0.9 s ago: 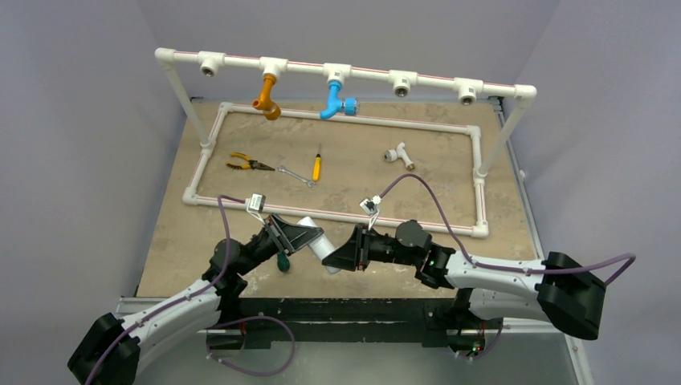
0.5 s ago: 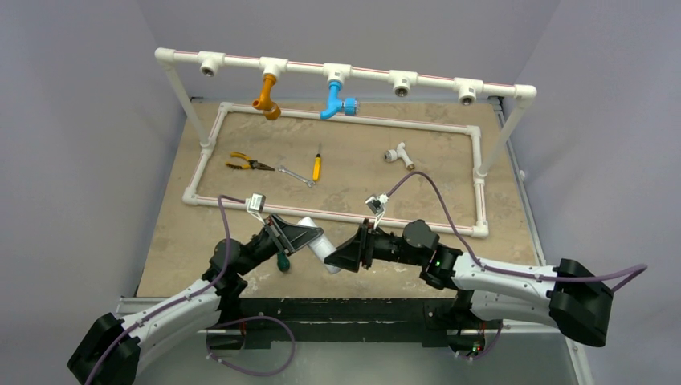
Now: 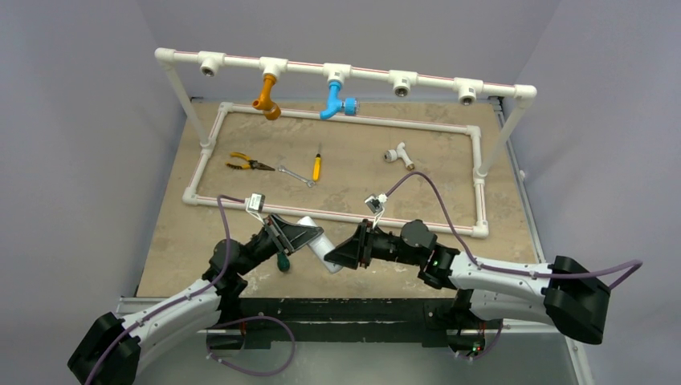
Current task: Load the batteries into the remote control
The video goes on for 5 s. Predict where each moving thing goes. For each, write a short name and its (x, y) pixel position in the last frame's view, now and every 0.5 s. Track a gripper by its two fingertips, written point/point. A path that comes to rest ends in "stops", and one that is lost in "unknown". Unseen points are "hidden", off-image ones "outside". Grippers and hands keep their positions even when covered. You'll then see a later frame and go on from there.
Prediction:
white remote control: (319, 245) (319, 244) (325, 242) (336, 234) (361, 222) hidden hidden hidden hidden (349, 254) (349, 254)
robot's left gripper: (322, 228)/(322, 228) (322, 227)/(321, 227) (323, 228)/(323, 228) (324, 229)/(324, 229) (318, 242)/(322, 243) (305, 254)/(318, 253) (299, 256)/(313, 255) (299, 257)/(313, 255) (298, 256)/(313, 254) (294, 251)/(311, 251) (275, 250)/(295, 251)
robot's right gripper: (324, 256)/(328, 253) (324, 255)/(326, 254) (324, 257)/(326, 255) (328, 254)/(330, 251) (359, 234)/(364, 232) (374, 229)/(381, 225) (359, 256)/(364, 250) (356, 260)/(363, 253) (342, 271)/(363, 249) (367, 237)/(387, 232) (391, 229)/(413, 227)

